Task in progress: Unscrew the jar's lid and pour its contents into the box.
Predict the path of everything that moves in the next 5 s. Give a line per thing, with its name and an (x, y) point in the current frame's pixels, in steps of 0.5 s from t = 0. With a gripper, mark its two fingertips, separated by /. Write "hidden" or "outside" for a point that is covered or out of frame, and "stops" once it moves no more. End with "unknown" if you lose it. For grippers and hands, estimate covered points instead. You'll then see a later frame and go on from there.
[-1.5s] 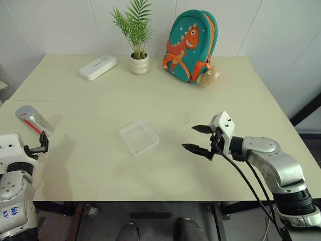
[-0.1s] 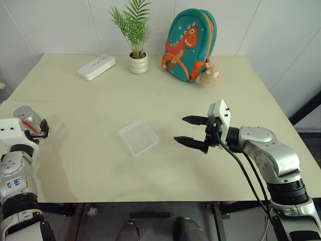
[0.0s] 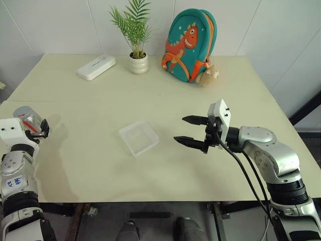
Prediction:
silver jar with red stripe: (33, 123) (37, 118) (41, 114) (93, 105) (120, 112) (140, 118) (143, 117) (142, 115) (143, 117) (143, 122) (143, 123)
gray round lid: (23, 112) (28, 108) (33, 104) (87, 94) (117, 100) (139, 105) (142, 104) (141, 102) (142, 103) (142, 108) (142, 110)
left gripper: (19, 120)/(45, 119) (24, 116)/(47, 115) (29, 111)/(49, 111) (85, 100)/(100, 104) (117, 105)/(126, 113) (139, 110)/(144, 121) (142, 109)/(147, 121) (141, 106)/(146, 118) (142, 108)/(148, 120) (142, 112)/(148, 126) (142, 114)/(148, 128)
right gripper: (182, 118)/(174, 138) (181, 117)/(173, 137) (181, 116)/(172, 135) (185, 98)/(173, 116) (171, 94)/(155, 110) (155, 95)/(137, 108) (150, 95)/(130, 109) (147, 96)/(132, 108) (143, 94)/(130, 107) (139, 99)/(129, 115) (137, 101)/(127, 117)

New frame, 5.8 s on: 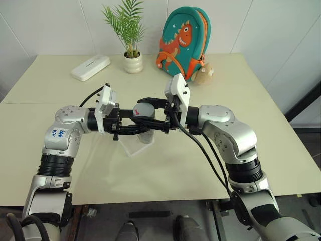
silver jar with red stripe: (145, 124) (147, 125) (147, 124) (144, 124) (139, 124) (135, 124) (138, 124) (140, 124) (141, 124) stops
gray round lid: (143, 111) (145, 112) (146, 112) (142, 112) (138, 111) (133, 111) (135, 111) (138, 110) (139, 110) (139, 111) (140, 113)
left gripper: (144, 114)/(150, 129) (146, 115)/(152, 130) (146, 114)/(151, 130) (143, 114)/(148, 129) (139, 115)/(144, 129) (134, 115)/(141, 129) (137, 115)/(143, 129) (139, 115)/(145, 129) stops
right gripper: (137, 101)/(130, 118) (136, 103)/(132, 120) (129, 102)/(123, 126) (133, 100)/(126, 125) (140, 99)/(132, 122) (146, 97)/(139, 119) (136, 94)/(128, 116) (124, 96)/(115, 117) (130, 95)/(120, 116) (137, 90)/(126, 111) (143, 84)/(132, 103)

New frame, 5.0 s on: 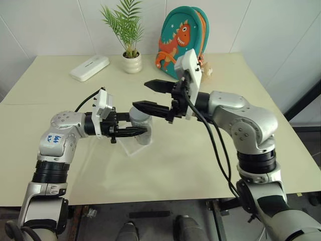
gray round lid: (140, 113) (141, 112) (142, 110) (142, 110) (141, 110) (142, 111) (142, 111) (142, 110) (142, 110) (141, 109) (159, 95)
right gripper: (143, 84)/(132, 103) (138, 89)/(126, 109) (138, 97)/(127, 117) (147, 100)/(136, 119) (157, 103)/(147, 123) (156, 93)/(145, 113) (146, 93)/(133, 113) (141, 97)/(127, 118) (139, 99)/(127, 117) (138, 101)/(127, 117) (157, 86)/(147, 100)

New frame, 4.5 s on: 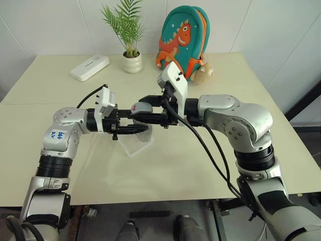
silver jar with red stripe: (143, 123) (141, 123) (131, 118) (115, 104) (115, 93) (125, 89) (137, 96) (143, 100) (144, 103) (117, 100) (95, 95)
gray round lid: (141, 109) (159, 95) (178, 104) (193, 134) (196, 138) stops
left gripper: (142, 114)/(149, 128) (141, 114)/(147, 128) (131, 109)/(137, 122) (114, 97)/(121, 110) (115, 92)/(121, 95) (128, 96)/(133, 87) (139, 101)/(144, 99) (144, 103)/(149, 106) (145, 105)/(150, 110) (114, 97)/(125, 104) (89, 89)/(102, 94)
right gripper: (138, 101)/(127, 117) (157, 86)/(147, 100) (177, 96)/(168, 107) (195, 126)/(184, 134) (199, 128)/(188, 141) (202, 126)/(197, 146) (205, 121)/(201, 140) (200, 117)/(195, 136) (196, 114)/(191, 133) stops

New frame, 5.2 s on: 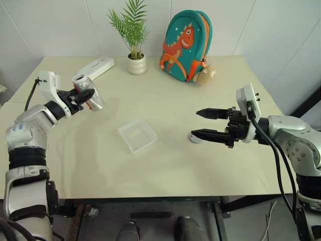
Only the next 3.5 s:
silver jar with red stripe: (89, 93) (134, 87) (147, 85) (134, 93) (98, 92) (102, 109) stops
left gripper: (82, 87)/(95, 90) (132, 91)/(141, 82) (149, 92)/(155, 91) (135, 95)/(142, 98) (91, 89)/(105, 94) (95, 104)/(108, 107) (92, 108)/(109, 115) (83, 125)/(98, 137)
right gripper: (196, 113)/(191, 132) (194, 112)/(188, 132) (196, 114)/(189, 134) (196, 113)/(189, 132) (197, 114)/(191, 134) (197, 111)/(193, 132) (198, 112)/(194, 133) (207, 114)/(203, 136)

